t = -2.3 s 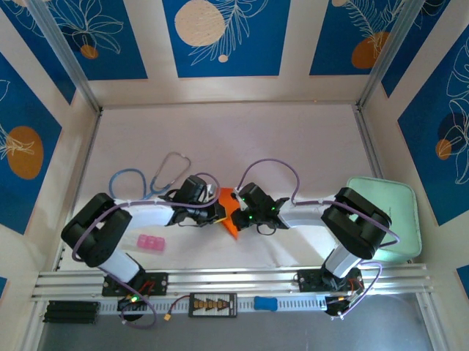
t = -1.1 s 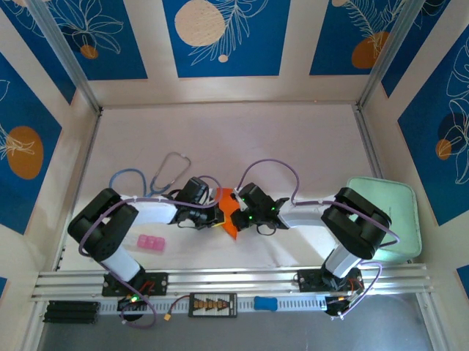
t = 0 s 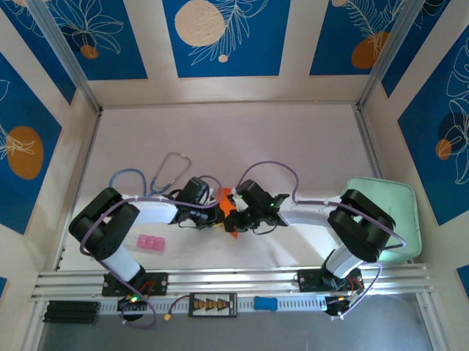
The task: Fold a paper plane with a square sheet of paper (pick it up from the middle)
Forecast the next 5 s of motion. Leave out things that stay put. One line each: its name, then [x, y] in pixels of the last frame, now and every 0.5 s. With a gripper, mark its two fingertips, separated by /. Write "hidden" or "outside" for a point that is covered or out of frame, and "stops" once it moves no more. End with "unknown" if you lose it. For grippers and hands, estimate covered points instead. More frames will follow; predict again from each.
robot's left gripper: [225, 222]/[225, 221] [225, 222]/[225, 221] [225, 222]/[225, 221] [225, 222]/[225, 221] [222, 222]/[223, 222] [220, 222]/[222, 221] [221, 221]/[222, 221] [213, 216]/[214, 215] [204, 209]/[206, 208] [219, 216]/[220, 215] [217, 219]/[218, 219]
robot's right gripper: [225, 228]/[226, 228] [228, 234]/[228, 234] [232, 238]/[233, 238] [237, 239]/[238, 239] [226, 225]/[226, 225] [229, 232]/[230, 232] [229, 232]/[230, 232] [229, 231]/[229, 231] [228, 231]/[229, 231] [229, 230]/[229, 230] [226, 225]/[226, 225]

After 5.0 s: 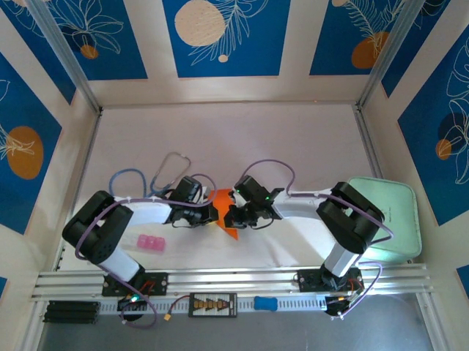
robot's left gripper: [217, 219]/[218, 219] [218, 219]/[219, 219] [218, 219]/[219, 219] [218, 219]/[219, 219] [218, 219]/[219, 219] [224, 221]/[225, 220] [224, 225]/[224, 225] [211, 220]/[212, 219] [207, 216]/[209, 215] stops
robot's right gripper: [226, 225]/[227, 225] [225, 226]/[225, 226] [222, 228]/[222, 228] [231, 236]/[231, 237] [228, 231]/[228, 231] [230, 233]/[230, 233] [230, 232]/[231, 232] [230, 232]/[231, 232] [236, 234]/[236, 234] [235, 217]/[241, 218] [238, 217]/[246, 218]

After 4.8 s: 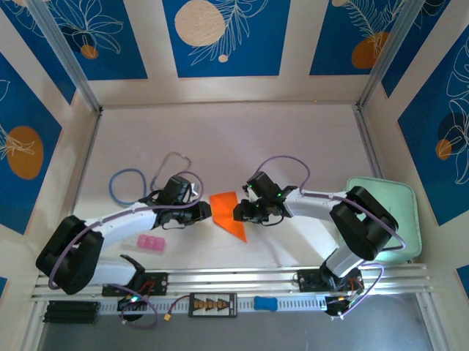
robot's left gripper: [204, 216]/[210, 213] [207, 218]/[213, 215] [207, 218]/[215, 214] [211, 215]/[220, 209] [218, 211]/[226, 206] [224, 207]/[226, 205] stops
robot's right gripper: [236, 218]/[243, 218] [238, 217]/[243, 218] [241, 217]/[242, 217] [245, 216]/[245, 216] [244, 215]/[245, 215] [245, 215]/[252, 217] [247, 216]/[258, 213] [242, 224]/[251, 217] [240, 230]/[247, 221] [237, 229]/[244, 221] [238, 227]/[243, 221]

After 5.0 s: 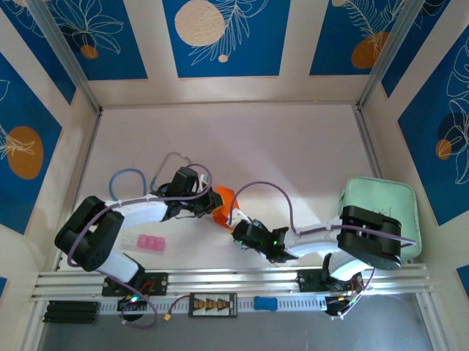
robot's left gripper: [223, 204]/[224, 204] [223, 204]/[224, 203] [223, 204]/[224, 203] [223, 204]/[223, 203] [223, 204]/[223, 203] [223, 204]/[223, 203] [222, 205]/[223, 204] [222, 205]/[223, 204] [221, 205]/[223, 204] [213, 207]/[222, 200] [207, 207]/[217, 200]

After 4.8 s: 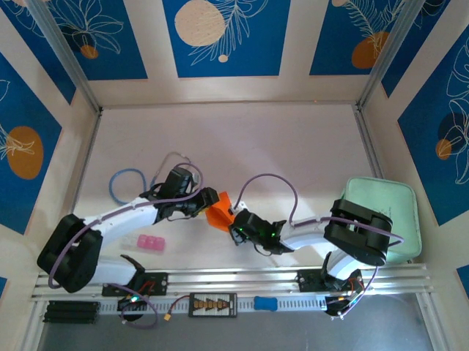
robot's left gripper: [208, 207]/[218, 200] [208, 206]/[215, 201] [212, 205]/[212, 205] [220, 207]/[220, 207] [222, 209]/[222, 209] stops

